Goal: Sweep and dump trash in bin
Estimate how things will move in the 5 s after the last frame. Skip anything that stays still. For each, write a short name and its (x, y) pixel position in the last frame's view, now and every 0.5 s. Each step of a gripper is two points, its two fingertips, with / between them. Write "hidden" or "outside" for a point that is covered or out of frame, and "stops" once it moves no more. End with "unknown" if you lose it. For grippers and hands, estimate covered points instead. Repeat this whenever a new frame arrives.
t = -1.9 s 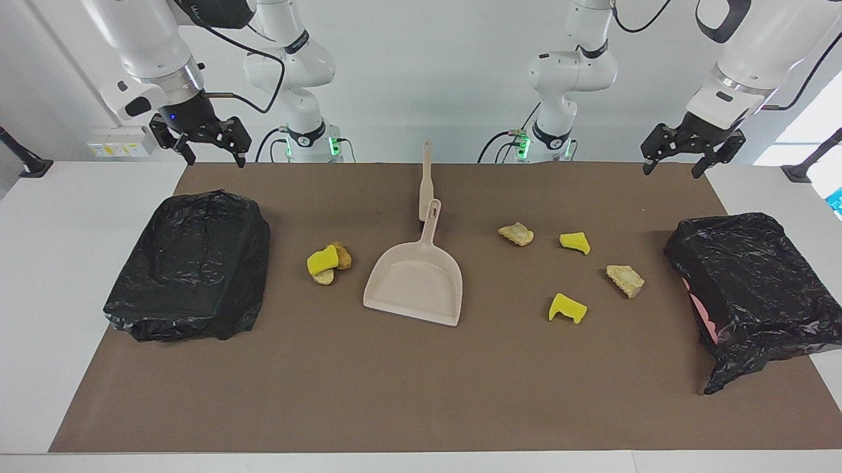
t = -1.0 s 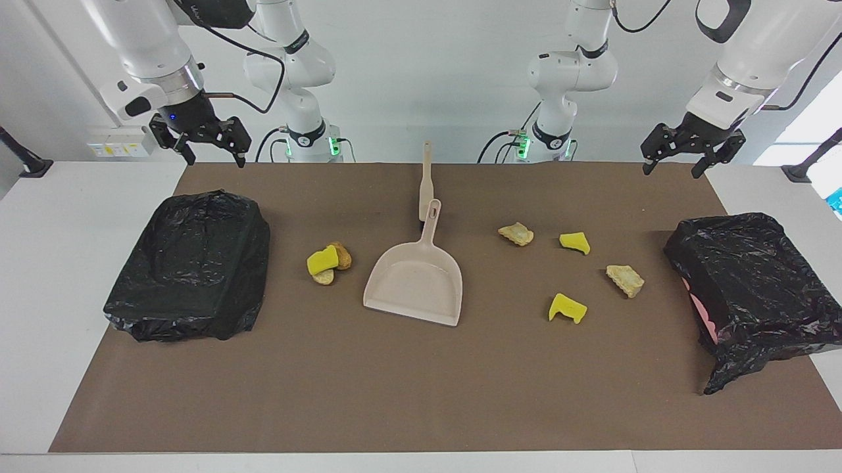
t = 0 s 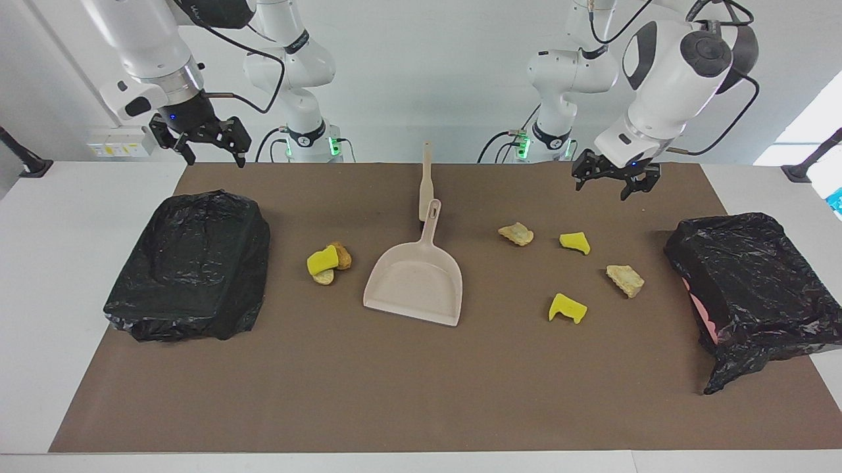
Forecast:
robot's left gripper: (581, 188)/(622, 196) (527, 198)/(564, 211) (478, 191)/(512, 202) (436, 171)/(468, 179) (418, 164)/(448, 173) (418, 165)/(446, 174) (415, 161)/(443, 171) (415, 160)/(443, 171) (417, 161)/(440, 171) (420, 163)/(434, 169) (426, 165)/(434, 168)

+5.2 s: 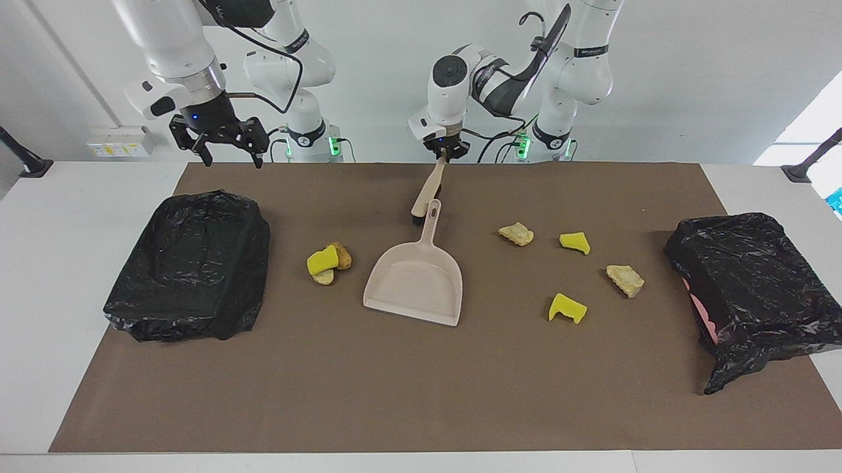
beige dustpan: (414, 273) (424, 276) (430, 276) (427, 276) (425, 275) (425, 275) (425, 275) (424, 274) (423, 274) (433, 271) (448, 257)
beige hand brush: (429, 189) (476, 191) (526, 205) (498, 207) (484, 201) (537, 219) (605, 246) (621, 257) (605, 262) (577, 255) (576, 252)
large tan bread piece: (625, 280) (625, 280) (625, 280) (625, 280) (625, 280) (625, 280) (625, 280) (610, 274) (587, 264) (557, 258) (544, 255)
small yellow sponge piece: (575, 242) (575, 242) (575, 242) (575, 242) (575, 242) (575, 242) (575, 242) (575, 242) (575, 242) (562, 235) (550, 227)
robot's left gripper: (437, 158)/(445, 161) (480, 149)/(489, 150) (521, 164)/(532, 165) (509, 173)/(518, 176) (479, 159)/(488, 162) (526, 180)/(536, 181) (592, 206)/(602, 207) (642, 232)/(652, 232) (612, 231)/(622, 231) (564, 217)/(573, 218) (574, 209)/(584, 211)
robot's right gripper: (211, 163)/(257, 165) (263, 169)/(306, 172) (313, 187)/(353, 194) (381, 202)/(414, 218) (391, 205)/(422, 223) (399, 200)/(431, 216) (435, 207)/(466, 220) (441, 219)/(470, 232) (449, 221)/(466, 229) (453, 222)/(464, 225) (419, 204)/(431, 201)

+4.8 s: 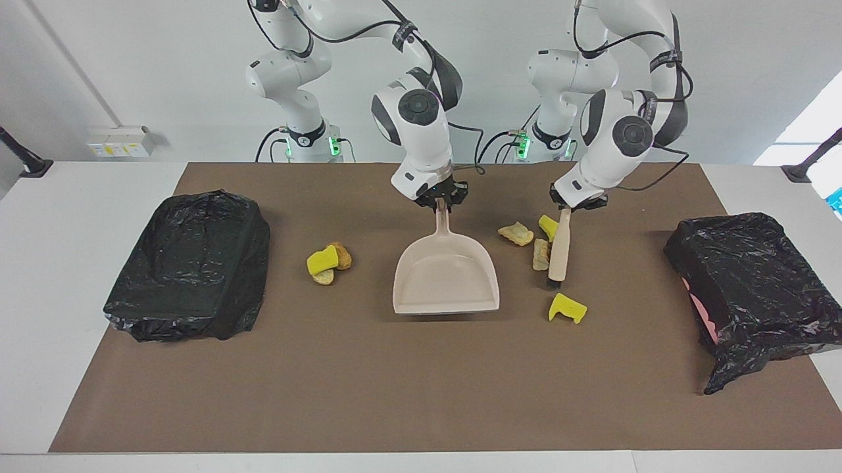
beige dustpan: (446, 268) (450, 242) (451, 229) (454, 224) stops
beige hand brush: (560, 246) (597, 260) (605, 298) (576, 295) (567, 264) (581, 260) (590, 246) (536, 237) (488, 216) (496, 204) (538, 201)
small tan bread piece: (517, 234) (517, 234) (517, 234) (517, 234) (517, 234) (517, 234) (516, 233) (504, 227) (473, 211) (462, 205) (463, 205)
large tan bread piece: (542, 255) (546, 255) (549, 255) (551, 255) (547, 249) (545, 248) (543, 248) (516, 243) (469, 223) (452, 220) (455, 223)
small yellow sponge piece: (550, 227) (550, 227) (550, 227) (550, 227) (550, 226) (550, 226) (549, 226) (537, 221) stops
arched yellow sponge piece: (567, 307) (567, 307) (567, 307) (547, 294) (528, 271) (529, 269) (533, 271) (508, 268) (485, 249) (483, 246) (487, 253)
robot's left gripper: (559, 209)/(569, 211) (594, 219)/(605, 221) (609, 259)/(620, 262) (597, 263)/(606, 268) (596, 235)/(602, 243) (606, 225)/(615, 231) (593, 211)/(603, 214) (541, 203)/(550, 205) (486, 181)/(494, 185) (502, 168)/(510, 173) (537, 165)/(546, 167)
robot's right gripper: (441, 214)/(453, 214) (402, 197)/(412, 192) (394, 199)/(400, 191) stops

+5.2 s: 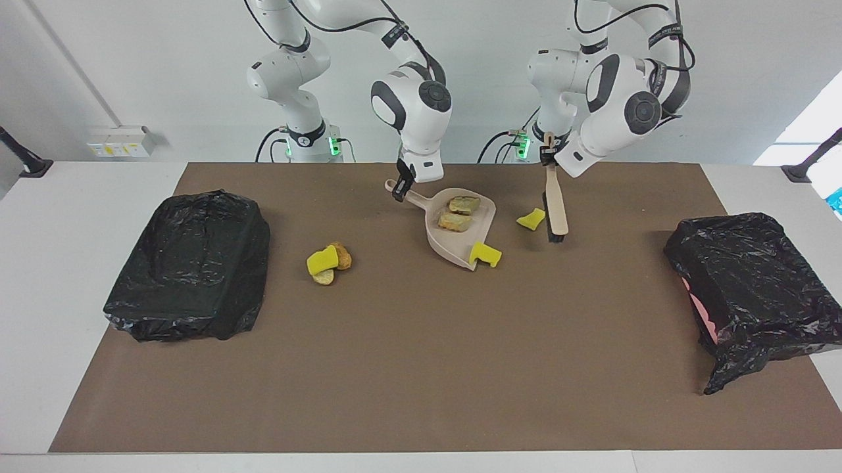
beige dustpan: (455, 223) (455, 223) (455, 223) (455, 223) (455, 223) (455, 223) (455, 223) (455, 224) (455, 226) (445, 229) (392, 237)
beige hand brush: (554, 201) (563, 195) (544, 200) (519, 209) (512, 211) (521, 224) (523, 256) (502, 241) (502, 233) (526, 247) (527, 251)
small tan bread piece: (463, 205) (463, 205) (463, 205) (463, 205) (463, 205) (463, 205) (463, 205) (463, 205) (463, 206) (456, 209) (412, 217)
large tan bread piece: (455, 222) (455, 222) (455, 222) (455, 222) (453, 222) (450, 221) (450, 221) (449, 220) (448, 220) (438, 222) (385, 229)
small yellow sponge piece: (531, 219) (531, 219) (522, 222) (497, 228) (474, 229) (470, 231) (470, 231) (468, 228) (466, 225) (457, 229) (407, 238)
arched yellow sponge piece: (485, 255) (485, 255) (485, 255) (485, 255) (485, 255) (485, 255) (485, 255) (476, 246) (470, 239) (463, 247) (407, 259)
robot's left gripper: (544, 164)/(553, 164) (540, 162)/(548, 159) (515, 172)/(523, 170) (505, 178)/(513, 180) (504, 170)/(512, 174) (530, 188)/(540, 191) (540, 228)/(549, 232) (517, 204)/(525, 210) (515, 195)/(523, 200) (538, 213)/(546, 218) (530, 215)/(539, 217)
robot's right gripper: (399, 201)/(404, 193) (400, 201)/(405, 193) (400, 201)/(405, 194) (400, 201)/(405, 194) (400, 201)/(405, 194) (400, 201)/(404, 194) (400, 202)/(404, 194) (399, 202)/(404, 194) (399, 202)/(404, 194) (387, 205)/(393, 197) (345, 201)/(354, 194)

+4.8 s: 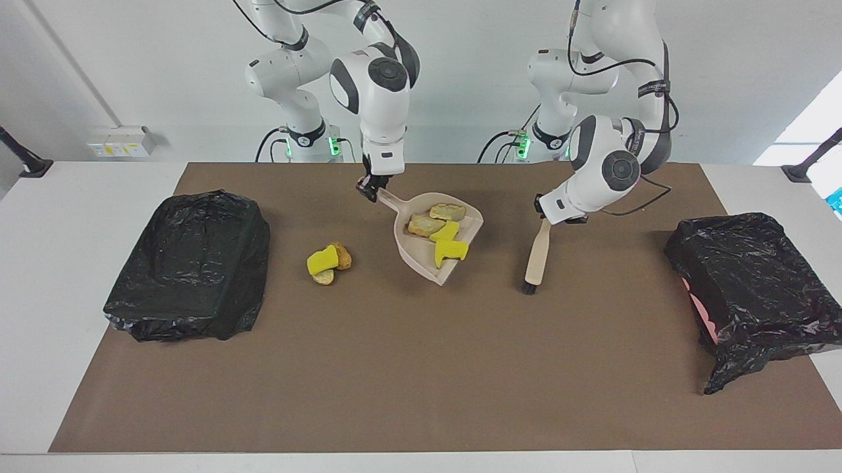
beige dustpan: (433, 231) (348, 240) (277, 238) (173, 227) (151, 227) (144, 225) (136, 222) (114, 192) (196, 198) (289, 219) (362, 261)
beige hand brush: (538, 254) (514, 246) (491, 233) (462, 216) (453, 211) stops
small tan bread piece: (447, 212) (373, 220) (306, 217) (204, 206) (190, 207) (210, 213) (213, 214) (213, 218) hidden (213, 218) (213, 218)
large tan bread piece: (426, 225) (342, 233) (272, 230) (168, 219) (166, 223) (188, 226) (192, 227) (191, 239) stops
small yellow sponge piece: (446, 233) (365, 242) (296, 239) (194, 228) (193, 230) (212, 238) (215, 241) (217, 245) hidden (217, 246) (217, 246)
arched yellow sponge piece: (450, 252) (362, 264) (290, 262) (190, 248) (191, 253) (198, 256) (195, 255) (182, 262) stops
robot's left gripper: (543, 217)/(552, 221) (504, 208)/(513, 209) (451, 186)/(460, 186) (444, 181)/(453, 181) (441, 184)/(466, 184) (474, 206)/(506, 206) (533, 230)/(567, 232) (598, 243)/(636, 247) (637, 211)/(681, 215) (646, 179)/(692, 184) (652, 177)/(699, 181)
robot's right gripper: (375, 201)/(382, 194) (273, 200)/(285, 192) (163, 195)/(176, 187) (74, 183)/(88, 175) (55, 194)/(65, 183) (63, 203)/(66, 190) (37, 193)/(40, 180) (8, 162)/(13, 149) (104, 151)/(114, 140) (246, 166)/(259, 160) (355, 203)/(369, 201)

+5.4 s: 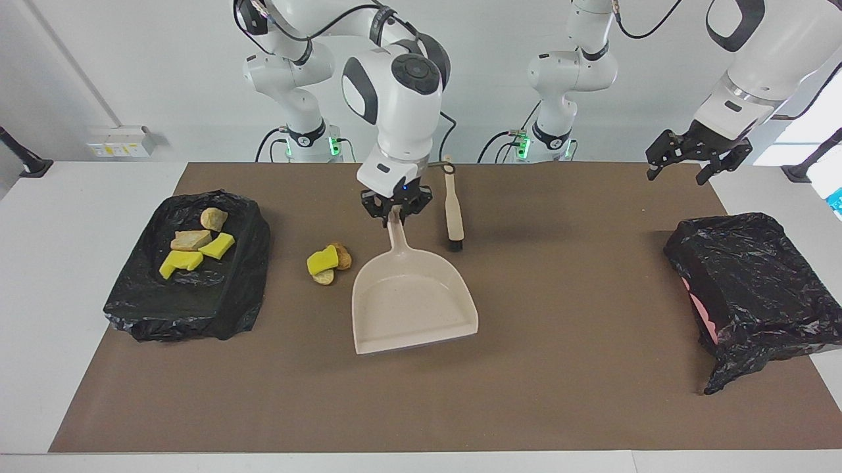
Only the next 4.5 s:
beige dustpan: (413, 294) (459, 339) (462, 342) stops
beige hand brush: (453, 210) hidden hidden hidden hidden (453, 210) (453, 210) (453, 210) (445, 208) (424, 201)
robot's left gripper: (653, 177)/(699, 181) (653, 177)/(699, 181) (653, 177)/(699, 181) (653, 177)/(699, 181) (653, 177)/(699, 181) (653, 177)/(699, 181) (653, 177)/(699, 181) (653, 177)/(699, 181) (652, 178)/(698, 182) (619, 198)/(666, 205)
robot's right gripper: (410, 243)/(424, 242) (448, 271)/(461, 271) (454, 278)/(466, 278) (449, 276)/(475, 275) (445, 233)/(482, 231) (443, 180)/(476, 176) (431, 172)/(461, 169) (433, 173)/(461, 170) (443, 173)/(452, 173) (423, 161)/(432, 161)

